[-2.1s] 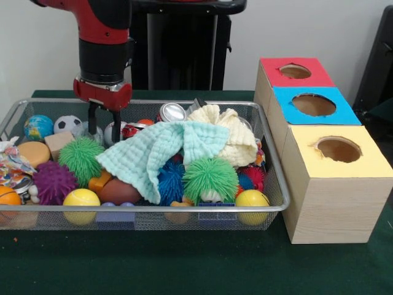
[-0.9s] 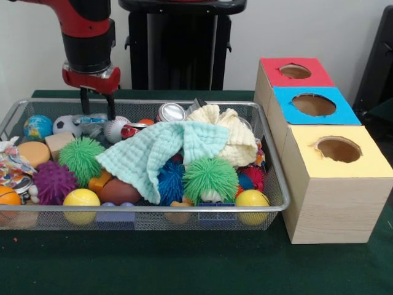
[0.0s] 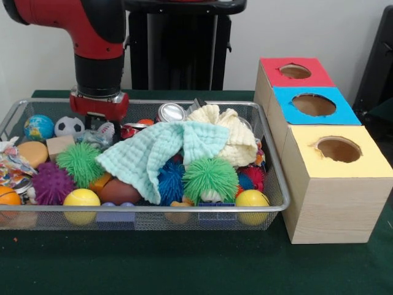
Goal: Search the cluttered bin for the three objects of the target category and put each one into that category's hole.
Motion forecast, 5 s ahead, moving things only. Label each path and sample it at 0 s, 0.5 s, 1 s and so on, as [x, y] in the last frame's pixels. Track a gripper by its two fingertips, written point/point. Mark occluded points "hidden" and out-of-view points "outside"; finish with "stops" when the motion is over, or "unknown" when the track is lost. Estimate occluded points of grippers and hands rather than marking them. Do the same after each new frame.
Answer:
gripper: [109, 148]/[89, 145] [109, 151]/[90, 147] [109, 150]/[90, 147] [99, 147]/[99, 147] [91, 128]/[91, 128] [89, 78]/[89, 78] [85, 87]/[85, 87] [88, 121]/[73, 117] [91, 125]/[72, 119] [96, 129]/[76, 123] [108, 136]/[90, 131]

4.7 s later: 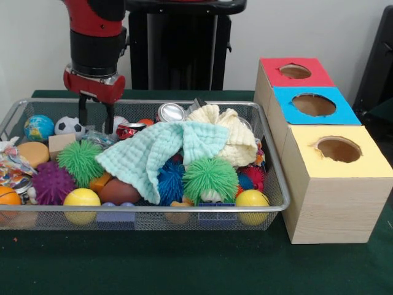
crushed clear plastic bottle: [98, 141] [99, 144] [101, 152] [101, 152] [101, 152] [101, 152] [100, 151] [100, 143] stops
gripper: [99, 131]/[80, 125] [111, 139]/[93, 134] [108, 151]/[89, 146] [107, 152]/[88, 146] [106, 156]/[87, 150] [103, 156]/[88, 151] [102, 155]/[89, 151] [102, 124]/[102, 124] [111, 91]/[111, 91] [90, 110]/[89, 109] [87, 128]/[69, 120]

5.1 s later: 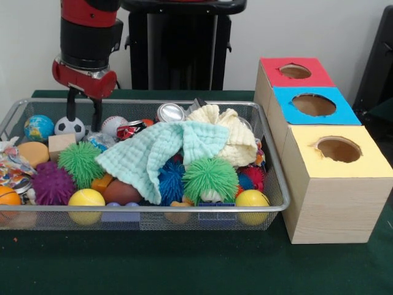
crushed clear plastic bottle: [100, 141] [100, 142] [102, 145] [104, 143] [101, 143] [104, 143] [110, 142] [110, 140] [104, 139] [93, 135] [93, 134]
mint green cloth: [159, 154] [159, 154] [160, 154] [159, 154] [158, 154] [158, 154] [159, 154] [159, 154] [156, 154] [151, 154] [149, 154]
crushed can with silver end: [171, 114] [171, 114] [171, 114] [166, 116] [157, 119] stops
gripper: [88, 129]/[69, 121] [97, 135]/[79, 128] [114, 149]/[96, 143] [109, 158]/[91, 152] [105, 161]/[88, 154] [108, 158]/[90, 152] [118, 154]/[99, 148] [119, 156]/[101, 149] [111, 155]/[91, 149] [96, 152]/[77, 146] [97, 153]/[78, 148]

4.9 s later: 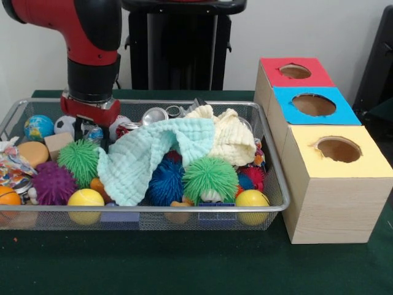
crushed clear plastic bottle: [93, 135] [93, 133] [93, 132] [93, 132] [92, 132] [94, 132] [100, 134] [98, 130] [99, 130] [100, 130] [111, 108]
white baseball: [119, 128] [120, 128] [120, 128] [121, 128] [122, 128] [124, 128] [129, 128] stops
gripper: [97, 153]/[78, 147] [96, 152]/[78, 147] [97, 140]/[78, 135] [99, 136]/[80, 131] [99, 136]/[80, 131] [97, 134]/[78, 128] [98, 141]/[82, 132] [99, 145]/[85, 134] [94, 141]/[89, 137] [91, 140]/[87, 136] [94, 126]/[90, 123]

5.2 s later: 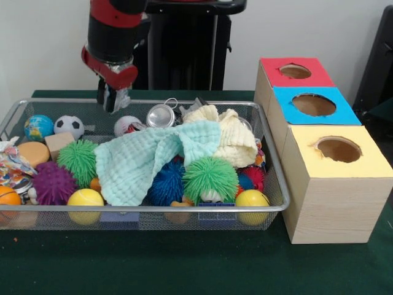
crushed clear plastic bottle: [115, 98] [128, 79] [167, 81] [203, 87] [238, 87] [265, 80] [286, 77] [308, 81] [307, 93] [306, 100] hidden
white baseball: [128, 128] [99, 133] [96, 139] stops
gripper: [98, 114]/[94, 111] [111, 90]/[108, 87] [147, 91]/[143, 89] [186, 100]/[182, 98] [221, 102]/[217, 100] [250, 94]/[246, 92] [267, 87]/[263, 84] [287, 90]/[283, 87] [292, 105]/[288, 102] [288, 115]/[285, 112] [285, 117]/[285, 117]

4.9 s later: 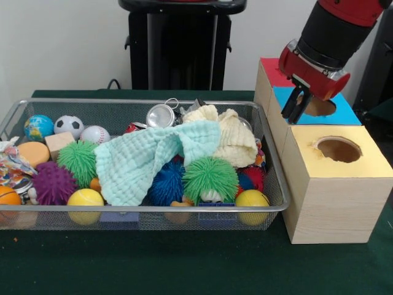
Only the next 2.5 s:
gripper: [285, 117]/[285, 117] [286, 117]/[286, 117] [256, 119]/[256, 119] [143, 109]/[143, 109] [75, 100]/[75, 100] [103, 112]/[103, 112]

